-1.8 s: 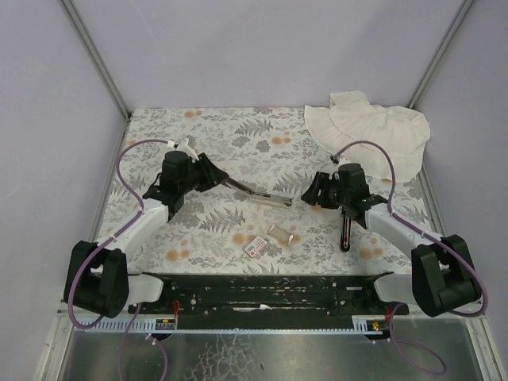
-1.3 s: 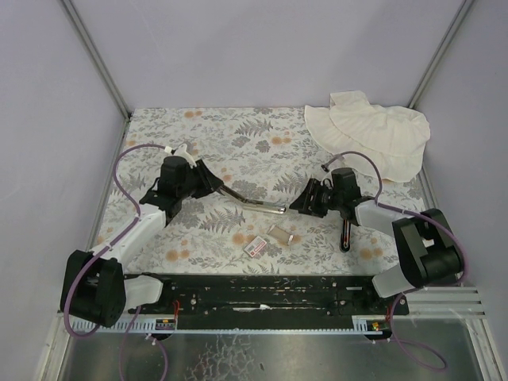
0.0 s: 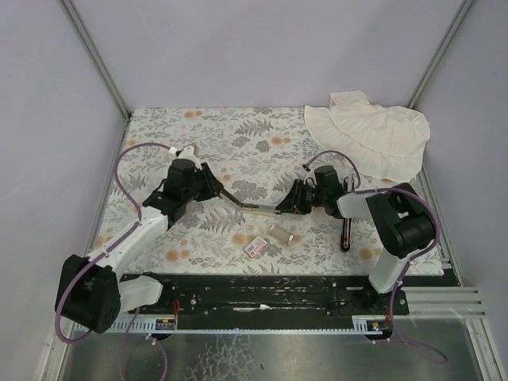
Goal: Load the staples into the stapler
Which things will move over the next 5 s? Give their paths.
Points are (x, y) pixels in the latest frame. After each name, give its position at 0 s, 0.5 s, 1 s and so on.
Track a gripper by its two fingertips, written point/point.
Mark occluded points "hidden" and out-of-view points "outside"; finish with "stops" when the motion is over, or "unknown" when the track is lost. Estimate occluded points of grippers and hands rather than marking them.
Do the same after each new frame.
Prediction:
beige and black stapler: (248, 204) (253, 205) (257, 206) (259, 208) (259, 209) (260, 208) (262, 208) (263, 208) (265, 209) (268, 211) (270, 213)
robot's left gripper: (216, 187)/(223, 185) (235, 183)/(247, 182) (243, 184)/(258, 185) (250, 185)/(273, 190) (253, 189)/(269, 205) (257, 204)/(263, 210) (246, 214)/(256, 222) (252, 225)/(257, 227) (263, 225)/(268, 225) (262, 228)/(266, 229) (264, 229)/(269, 230)
robot's right gripper: (277, 208)/(281, 210) (277, 208)/(280, 210) (276, 208)/(279, 209) (276, 209)/(281, 211) (294, 202)/(306, 204) (299, 201)/(311, 202) (300, 197)/(314, 198) (292, 200)/(308, 207) (276, 202)/(290, 215) (275, 203)/(287, 218) (268, 198)/(279, 213)

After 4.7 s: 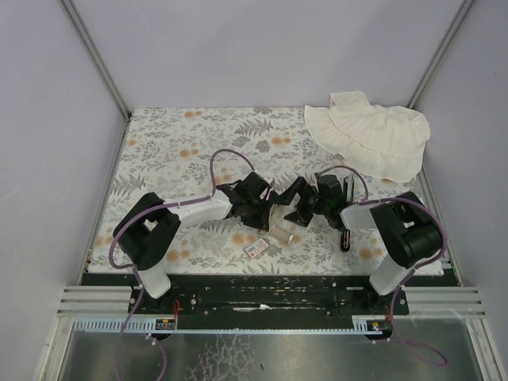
beige and black stapler: (270, 212) (271, 214) (270, 214) (256, 202) (206, 176) (204, 175) hidden hidden hidden (204, 175) (204, 175)
black stapler: (347, 214) (347, 214) (347, 214) (347, 214) (347, 214) (347, 214) (341, 214) (325, 218) (305, 224) stops
robot's left gripper: (262, 228)/(267, 229) (264, 229)/(269, 230) (262, 231)/(267, 233) (253, 221)/(258, 222) (204, 190)/(213, 189) (194, 185)/(217, 183) (190, 188)/(213, 186) (194, 190)/(217, 188) (240, 195)/(259, 204) (312, 210)/(323, 229) (309, 216)/(318, 236)
robot's right gripper: (273, 201)/(285, 216) (268, 199)/(278, 212) (271, 205)/(276, 212) (280, 189)/(293, 202) (326, 185)/(348, 196) (336, 195)/(360, 204) (330, 193)/(353, 196) (291, 204)/(308, 200) (288, 193)/(308, 189) (337, 188)/(358, 199) (341, 189)/(361, 200)

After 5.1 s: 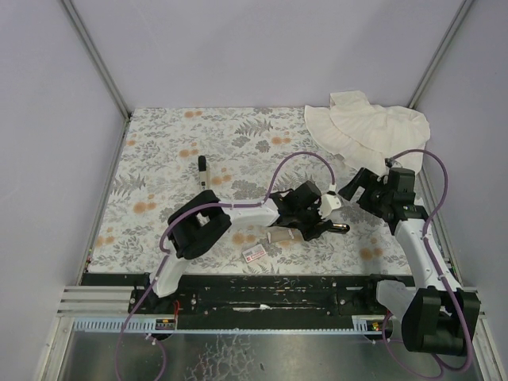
cardboard staple tray: (280, 236) (285, 255) stops
robot's left gripper: (309, 217)/(317, 234) (309, 217)/(312, 222) (300, 220)/(304, 224) (307, 216)/(311, 221) (285, 219)/(299, 233) (285, 228)/(289, 232) (289, 228)/(291, 231) (286, 227)/(292, 232) (281, 221)/(294, 234) (291, 216)/(301, 226) (292, 223)/(297, 227)
robot's right gripper: (340, 191)/(361, 203) (337, 197)/(357, 208) (322, 204)/(337, 216) (320, 203)/(325, 208) (324, 197)/(328, 199) (327, 195)/(333, 197) (313, 192)/(323, 195) (311, 190)/(319, 193) (311, 188)/(320, 192) (314, 193)/(326, 201) (306, 209)/(318, 224)

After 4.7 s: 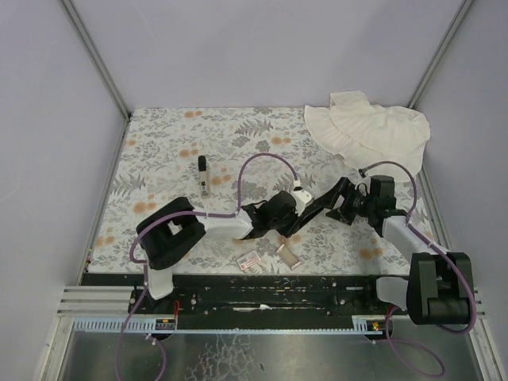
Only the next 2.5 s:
robot's left gripper: (291, 222)/(296, 227) (292, 225)/(298, 228) (298, 229)/(304, 230) (279, 224)/(299, 230) (254, 209)/(277, 212) (215, 195)/(240, 191)
robot's right gripper: (314, 202)/(326, 213) (300, 215)/(311, 232) (295, 216)/(300, 229) (301, 219)/(305, 229) (301, 211)/(308, 227) (305, 208)/(318, 223)

